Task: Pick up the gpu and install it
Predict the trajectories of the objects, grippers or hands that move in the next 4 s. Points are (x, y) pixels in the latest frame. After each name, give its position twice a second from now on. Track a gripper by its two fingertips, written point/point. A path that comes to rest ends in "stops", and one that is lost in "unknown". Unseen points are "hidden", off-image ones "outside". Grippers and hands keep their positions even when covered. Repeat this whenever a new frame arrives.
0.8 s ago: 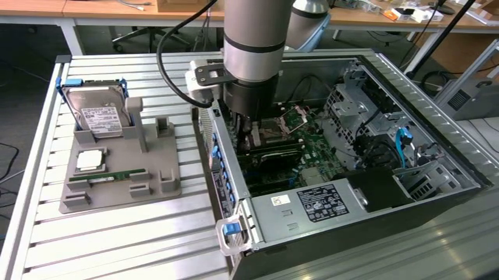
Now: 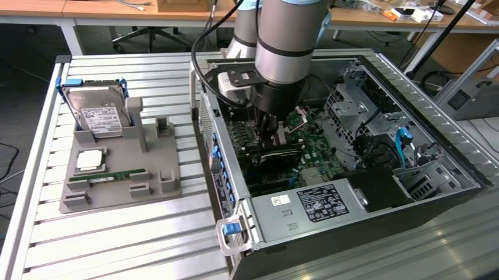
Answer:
gripper: (263, 148)/(264, 148) (263, 149)/(263, 149) (269, 149)/(269, 149) (275, 148)/(275, 148) stops

